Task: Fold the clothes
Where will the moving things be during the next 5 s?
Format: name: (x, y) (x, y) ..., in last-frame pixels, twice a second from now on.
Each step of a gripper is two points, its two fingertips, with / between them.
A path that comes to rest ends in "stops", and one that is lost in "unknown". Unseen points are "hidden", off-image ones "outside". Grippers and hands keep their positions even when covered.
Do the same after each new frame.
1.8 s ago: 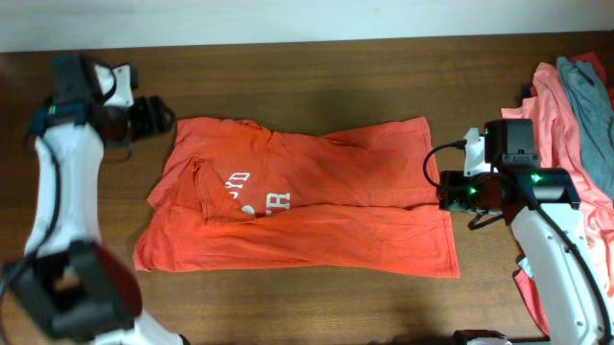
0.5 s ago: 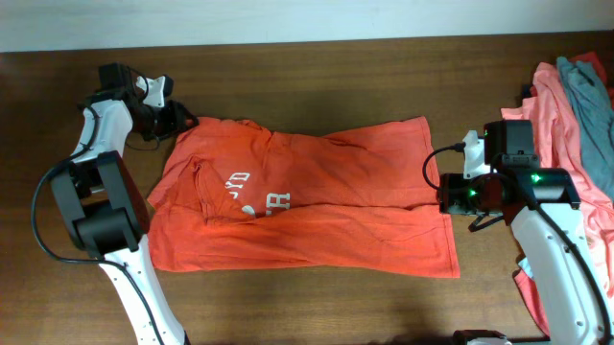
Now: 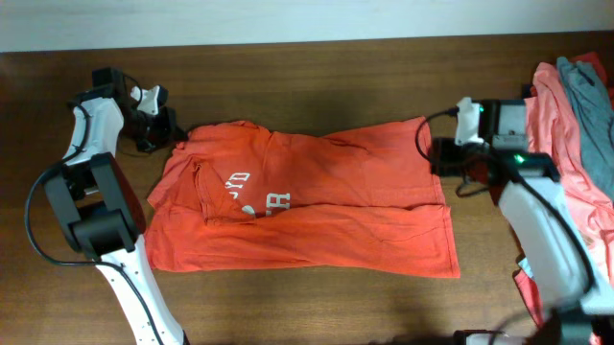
orange-red printed T-shirt: (299, 199) (299, 199) (299, 199) (299, 199) (300, 200) (300, 204) (299, 214) (298, 221) (298, 226) stops
robot's left gripper: (186, 136)/(186, 136) (183, 144)/(183, 144) (183, 145)/(183, 145) (183, 145)/(183, 145) (177, 129)/(177, 129) (170, 152)/(170, 152) (165, 168)/(165, 168) (160, 181)/(160, 181) (160, 210)/(160, 210) (161, 223)/(161, 223) (158, 224)/(163, 222)
robot's right gripper: (428, 151)/(453, 151) (414, 123)/(439, 124) (414, 119)/(438, 121) (418, 121)/(420, 121) (425, 128)/(425, 128) (452, 137)/(452, 137) (460, 166)/(461, 166) (463, 183)/(463, 183) (461, 206)/(461, 206) (453, 224)/(464, 226) (443, 217)/(447, 218)

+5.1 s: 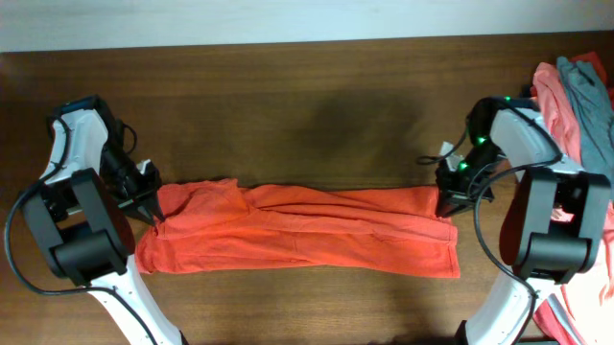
robot's left gripper: (156, 223)/(164, 219) (160, 198)/(181, 189) (197, 176)/(225, 171) (212, 182)/(239, 180) (223, 187)/(223, 187) (229, 198)/(229, 198) (248, 231)/(248, 231) (275, 245)/(275, 245) (284, 228)/(286, 229) (253, 183)/(257, 183) (222, 204)/(225, 204)
robot's right gripper: (436, 215)/(440, 216) (424, 227)/(430, 228) (424, 227)/(430, 228) (424, 227)/(430, 228) (424, 227)/(430, 228) (424, 227)/(430, 228) (423, 227)/(430, 228) (423, 227)/(430, 228) (423, 227)/(430, 228) (420, 227)/(432, 229) (447, 203)/(475, 213)

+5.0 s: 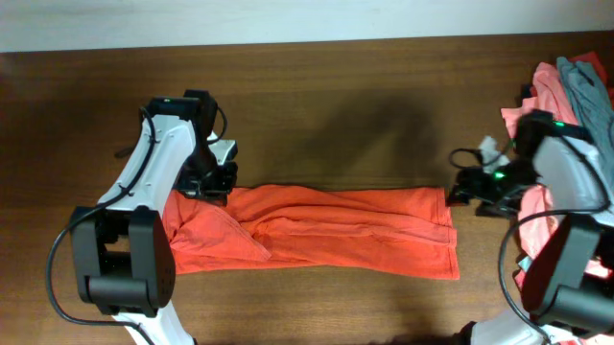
orange-red printed T-shirt: (297, 229) (297, 229) (298, 229) (313, 228) (318, 227) (298, 229) (293, 229) stops
robot's left gripper: (222, 204)/(225, 204) (220, 208)/(223, 208) (220, 208)/(223, 208) (217, 203)/(219, 203) (203, 198)/(205, 198) (207, 198)/(209, 197) stops
robot's right gripper: (447, 203)/(475, 213) (431, 228)/(458, 242) (420, 226)/(428, 231) (462, 228)/(463, 229) (425, 208)/(425, 208) (350, 224)/(351, 223) (336, 212)/(337, 212) (327, 209)/(339, 204) (374, 188)/(381, 186) (336, 182)/(343, 180) (359, 195)/(368, 192)

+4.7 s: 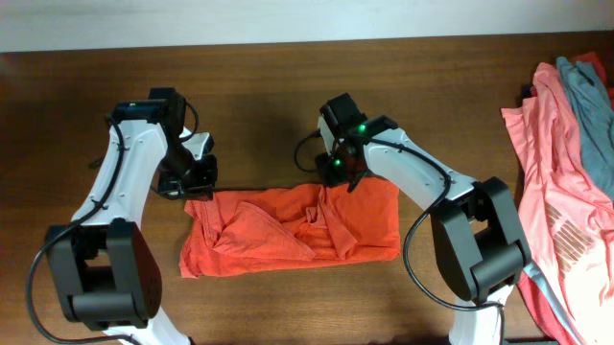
orange-red printed T-shirt: (292, 226) (292, 226) (292, 226) (292, 226) (293, 226) (294, 226) (294, 226) (294, 226) (297, 226) (241, 219) (224, 213)
robot's left gripper: (209, 197)/(211, 197) (208, 198)/(211, 197) (208, 198)/(210, 197) (208, 198)/(210, 197) (208, 198)/(210, 197) (207, 199)/(210, 199) (191, 202)/(218, 199) (181, 228)/(215, 222) (200, 231)/(217, 228) (169, 223)/(170, 222) (179, 176)/(180, 176)
robot's right gripper: (326, 180)/(333, 178) (367, 206)/(376, 204) (352, 242)/(360, 239) (326, 260)/(332, 256) (376, 237)/(385, 235) (394, 276)/(403, 276) (378, 208)/(395, 206) (381, 211)/(402, 208) (439, 196)/(463, 199) stops

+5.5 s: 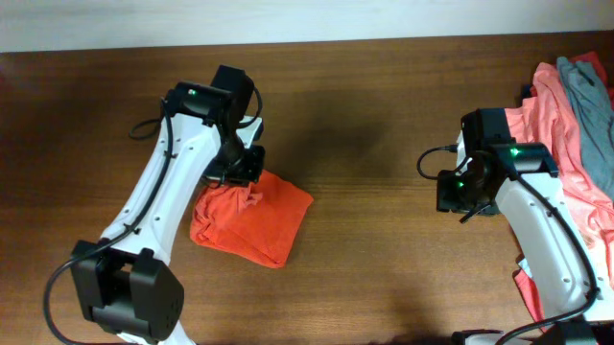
orange-red printed T-shirt: (249, 217) (249, 218) (248, 217) (246, 214) (246, 213) (246, 214) (250, 216) (252, 218) (253, 220) (256, 229) (258, 230)
robot's left gripper: (246, 183)/(248, 184) (255, 189)/(274, 193) (236, 186)/(253, 189) (179, 187)/(197, 184) (188, 206)/(205, 204) (192, 213)/(208, 210) (196, 233)/(212, 230) (196, 186)/(208, 184) (216, 165)/(224, 164) (213, 206)/(221, 206) (211, 232)/(211, 232)
robot's right gripper: (440, 201)/(465, 204) (440, 201)/(464, 204) (409, 201)/(431, 201) (302, 234)/(322, 223) (262, 257)/(283, 245) (269, 253)/(270, 253) (309, 250)/(309, 250) (313, 218)/(325, 213) (290, 252)/(293, 251) (294, 265)/(298, 263) (327, 223)/(332, 221)

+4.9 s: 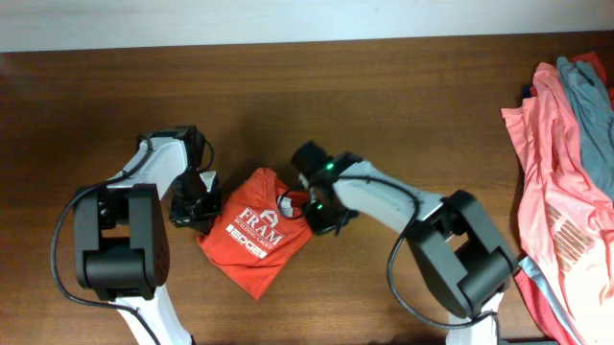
orange-red printed T-shirt: (257, 231) (259, 227) (263, 229) (268, 231) (271, 232) (271, 232) (274, 238) (272, 238) (168, 191) (123, 186) (117, 187)
robot's left gripper: (211, 231)/(211, 231) (195, 197)/(217, 194) (222, 169)/(246, 171) (257, 188)/(274, 189) (250, 181)/(269, 180) (273, 191)/(292, 193) (279, 197)/(294, 197) (281, 199)/(282, 199) (141, 151)/(143, 150) (83, 168)/(95, 158) (42, 150)/(78, 124)
robot's right gripper: (320, 228)/(326, 226) (334, 221)/(342, 217) (345, 213)/(355, 209) (345, 214)/(355, 210) (345, 214)/(355, 210) (345, 214)/(356, 210) (345, 214)/(356, 210) (347, 215)/(357, 212) (347, 217)/(357, 213) (347, 217)/(358, 213) (344, 211)/(354, 207)

